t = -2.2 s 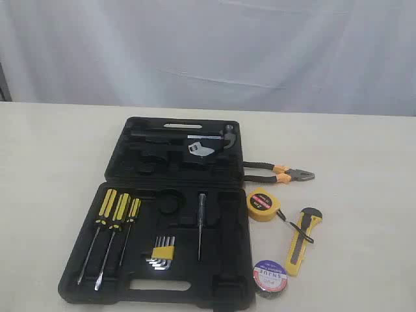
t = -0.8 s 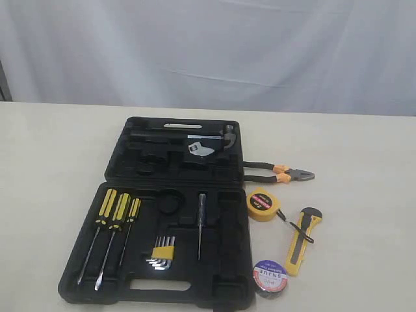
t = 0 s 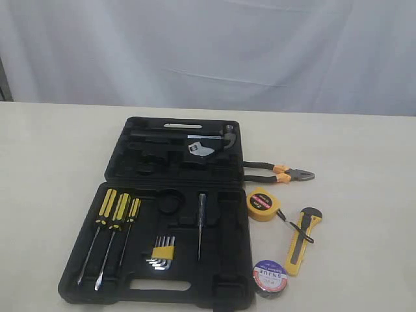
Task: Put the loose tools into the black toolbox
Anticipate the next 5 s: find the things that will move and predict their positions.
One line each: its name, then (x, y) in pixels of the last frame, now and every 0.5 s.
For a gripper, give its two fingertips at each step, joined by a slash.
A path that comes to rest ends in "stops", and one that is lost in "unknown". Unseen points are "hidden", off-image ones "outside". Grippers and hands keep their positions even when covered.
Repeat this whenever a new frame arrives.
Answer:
roll of electrical tape: (270, 279) (270, 279) (270, 279) (270, 279) (270, 279) (270, 279) (270, 279) hidden hidden hidden (207, 188)
robot's right gripper: outside (394, 171)/(395, 171) (284, 241)/(284, 241) (282, 252)/(283, 251) (266, 264)/(298, 232) (268, 265)/(291, 225) (270, 289)/(290, 250) (265, 304)/(278, 258) (266, 308)/(278, 268) (276, 285)/(291, 253) (154, 174)/(185, 159)

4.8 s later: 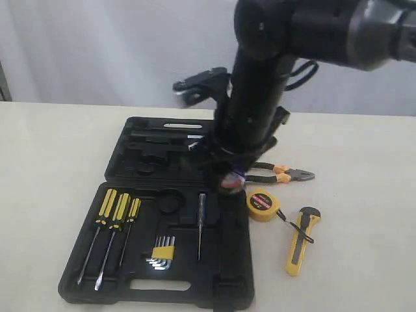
roll of electrical tape: (233, 180) (168, 200) (167, 196) (169, 198) (167, 200) stops
robot's right gripper: (210, 187)/(240, 169) (149, 210)/(179, 196) (147, 207)/(177, 193) (151, 207)/(180, 194) (147, 211)/(186, 192) (148, 163)/(149, 163) (156, 178)/(156, 178) (172, 207)/(172, 207) (172, 207)/(172, 207) (168, 201)/(168, 201) (166, 203)/(166, 203)

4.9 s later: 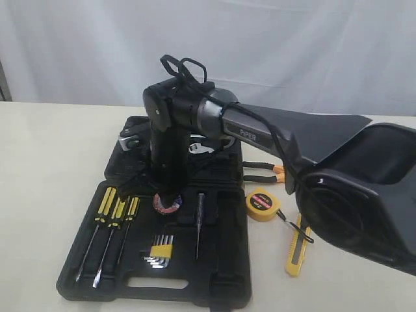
robot's right gripper: (166, 204)/(167, 204) (167, 181)/(167, 181) (164, 196)/(164, 196) (155, 134)/(155, 133) (274, 148)/(274, 148) (317, 181)/(317, 181) (316, 217)/(316, 217) (291, 206)/(331, 214) (292, 198)/(332, 208) (289, 216)/(328, 225) (290, 223)/(317, 229)

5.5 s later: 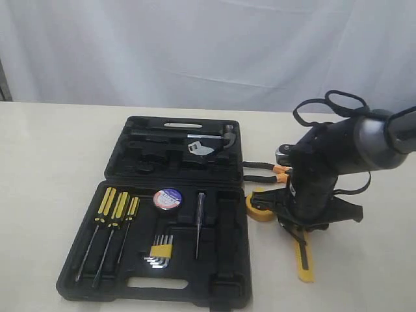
yellow utility knife: (302, 245) (311, 213) (269, 190) (231, 219) (226, 237) (226, 237) (227, 234) stops
robot's right gripper: (291, 229)/(310, 231) (306, 198)/(327, 200) (247, 149)/(269, 150) (217, 202)/(236, 204) (216, 215)/(235, 217) (217, 213)/(236, 215) (203, 208)/(238, 213) (230, 195)/(241, 194) (235, 223)/(235, 223) (235, 242)/(235, 241) (230, 231)/(230, 231)

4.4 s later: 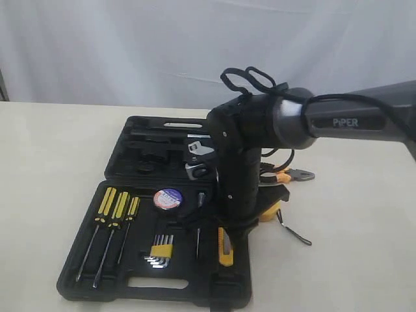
robot's right gripper: (236, 242)/(236, 242) (231, 234)/(231, 234) (226, 233)/(226, 233) (223, 210)/(223, 210) (278, 150)/(278, 150) (280, 159)/(280, 159) (274, 188)/(274, 188) (251, 193)/(287, 178) (252, 190)/(285, 170) (253, 207)/(284, 187) (251, 217)/(282, 198)

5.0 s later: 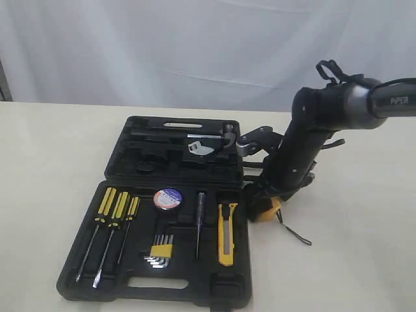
yellow tape measure: (264, 205) (267, 196) (257, 150) (230, 132) (218, 148) (221, 162) (222, 168) (224, 168) stops
robot's right gripper: (251, 217)/(282, 198) (250, 213)/(274, 202) (243, 156)/(277, 160) (213, 119)/(244, 129) (200, 152)/(229, 161) (205, 166)/(235, 174) (207, 169)/(237, 177) (201, 169)/(240, 177) (203, 168)/(243, 174) (228, 150)/(232, 150) (224, 157)/(224, 157)

